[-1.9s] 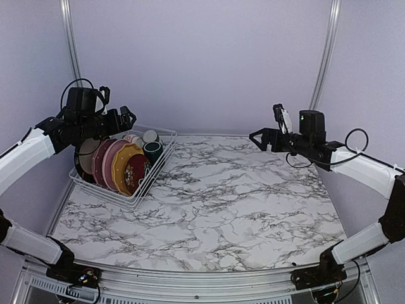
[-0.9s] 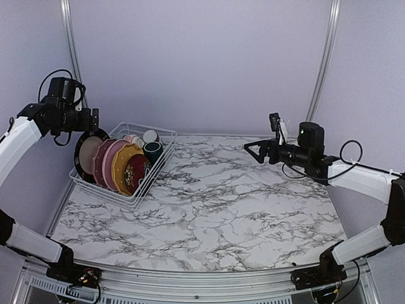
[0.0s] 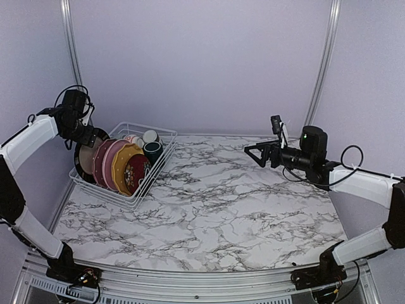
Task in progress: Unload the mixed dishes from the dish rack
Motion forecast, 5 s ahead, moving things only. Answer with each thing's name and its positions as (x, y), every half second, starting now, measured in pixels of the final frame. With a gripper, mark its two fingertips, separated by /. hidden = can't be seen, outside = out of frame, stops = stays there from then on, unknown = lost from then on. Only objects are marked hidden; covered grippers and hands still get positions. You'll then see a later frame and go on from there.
beige plate with dark striped rim: (93, 156) (93, 156) (93, 156) (95, 156) (93, 153) (90, 132) (98, 112) (135, 101) (177, 132) (199, 146) (206, 150)
robot's left gripper: (73, 133)/(92, 140) (79, 140)/(91, 146) (82, 142)/(87, 144) (88, 141)/(89, 141) (85, 138)/(86, 139) (80, 124)/(81, 125) (81, 93)/(82, 94) (118, 86)/(119, 86) (164, 120)/(165, 120) (181, 129)/(182, 129) (187, 130)/(188, 131)
robot's right gripper: (245, 149)/(256, 146) (245, 150)/(256, 146) (245, 149)/(256, 146) (244, 150)/(255, 147) (244, 149)/(255, 147) (243, 148)/(254, 146) (243, 146)/(253, 143) (245, 143)/(255, 141) (249, 139)/(254, 136) (241, 149)/(243, 146) (236, 154)/(236, 154)

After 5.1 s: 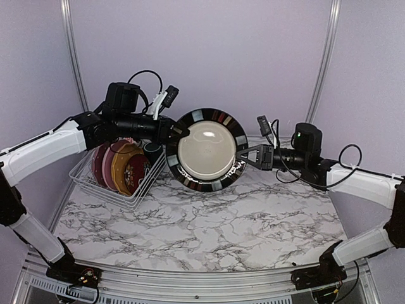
beige plate with dark striped rim: (207, 150) (211, 156) (224, 155) (240, 155) (233, 162) (228, 164) stops
robot's left gripper: (188, 132)/(188, 132) (173, 116)/(191, 121) (155, 105)/(176, 105) (131, 103)/(156, 98) (122, 113)/(146, 106) (116, 118)/(139, 111) (111, 123)/(135, 117) (108, 127)/(132, 122) (88, 128)/(112, 125) (77, 138)/(98, 137) (90, 146)/(106, 148)
robot's right gripper: (236, 155)/(236, 155) (237, 161)/(237, 161) (252, 156)/(252, 157) (261, 162)/(262, 162) (251, 169)/(251, 169) (245, 166)/(247, 168) (243, 165)/(249, 172) (240, 166)/(254, 173) (249, 156)/(266, 160) (257, 140)/(274, 142) (258, 140)/(273, 142)

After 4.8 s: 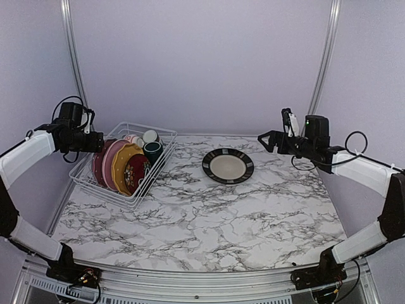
dark pink polka-dot plate: (108, 163) (108, 163) (108, 163) (105, 163) (101, 154) (96, 134) (107, 114) (148, 124) (179, 144) (190, 150) (191, 153)
robot's left gripper: (85, 143)/(103, 144) (95, 150)/(107, 152) (99, 152)/(107, 154) (100, 152)/(104, 154) (94, 148)/(98, 149) (84, 123)/(88, 124) (90, 105)/(94, 104) (137, 114)/(140, 114) (169, 135)/(173, 136) (178, 139)/(182, 140) (179, 139)/(182, 139)
robot's right gripper: (258, 138)/(275, 140) (257, 139)/(272, 141) (257, 139)/(272, 141) (256, 138)/(271, 140) (256, 137)/(270, 140) (256, 136)/(269, 139) (248, 137)/(261, 138) (223, 131)/(234, 130) (212, 137)/(221, 135) (213, 143)/(217, 141) (215, 144)/(215, 144)

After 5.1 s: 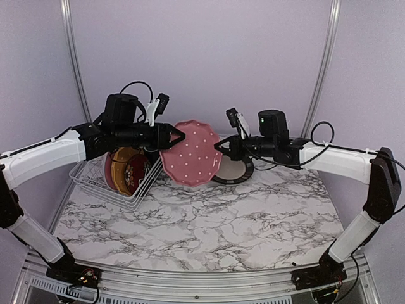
dark pink polka-dot plate: (191, 153) (218, 153) (233, 155) (230, 156) (228, 160) stops
robot's left gripper: (177, 136)/(185, 137) (156, 117)/(178, 117) (141, 116)/(164, 114) (138, 118)/(161, 117) (134, 120)/(158, 117) (130, 121)/(154, 118) (117, 128)/(142, 127) (92, 136)/(116, 135) (96, 146)/(116, 146) (104, 156)/(115, 156) (109, 158)/(113, 159)
robot's right gripper: (215, 146)/(216, 146) (239, 149)/(240, 149) (253, 154)/(253, 154) (250, 156)/(250, 156) (248, 161)/(249, 162) (245, 159)/(250, 161) (244, 150)/(256, 154) (253, 131)/(270, 134) (262, 118)/(279, 122) (261, 126)/(278, 129) (262, 122)/(278, 124)

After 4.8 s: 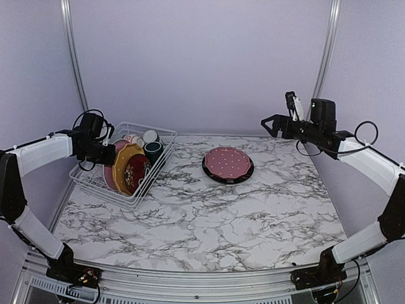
light pink bear plate: (118, 165) (117, 164) (108, 146) (105, 128) (129, 117) (168, 132) (193, 145) (198, 147) (212, 141) (229, 144) (229, 149)
robot's left gripper: (109, 158)/(115, 159) (108, 157)/(111, 158) (98, 141)/(101, 142) (89, 122)/(92, 122) (116, 113)/(119, 113) (161, 130)/(164, 131) (181, 140)/(184, 140) (183, 141)/(188, 141) (165, 129)/(187, 131) (150, 129)/(174, 131) (142, 129)/(166, 130)
robot's right gripper: (262, 123)/(279, 125) (260, 124)/(275, 126) (259, 124)/(274, 125) (258, 123)/(272, 125) (239, 129)/(253, 130) (219, 135)/(232, 133) (217, 133)/(226, 130) (222, 134)/(223, 134) (235, 132)/(235, 132) (254, 139)/(254, 139) (249, 147)/(249, 147)

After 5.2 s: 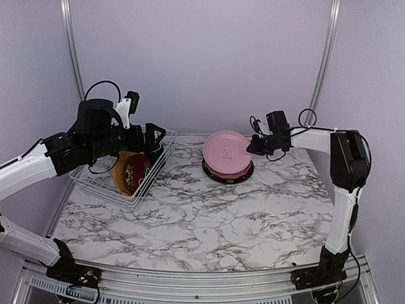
light pink bear plate: (227, 152) (227, 159) stops
yellow polka-dot plate: (128, 169) (128, 169) (128, 169) (128, 169) (128, 169) (128, 169) (129, 169) (127, 165) (123, 159) (118, 142) (139, 141)
robot's left gripper: (141, 131)/(165, 132) (141, 131)/(164, 132) (140, 131)/(164, 132) (127, 131)/(150, 129) (103, 140)/(126, 137) (110, 154)/(126, 152) (120, 160)/(127, 160) (123, 161)/(127, 161) (115, 153)/(119, 153) (104, 133)/(108, 133) (121, 131)/(125, 131)
robot's right gripper: (248, 150)/(248, 150) (246, 156)/(248, 157) (244, 156)/(253, 158) (244, 151)/(258, 153) (249, 137)/(267, 140) (255, 137)/(273, 139) (255, 138)/(272, 139) (255, 138)/(272, 139) (254, 138)/(271, 139) (250, 138)/(266, 140) (229, 142)/(244, 142)

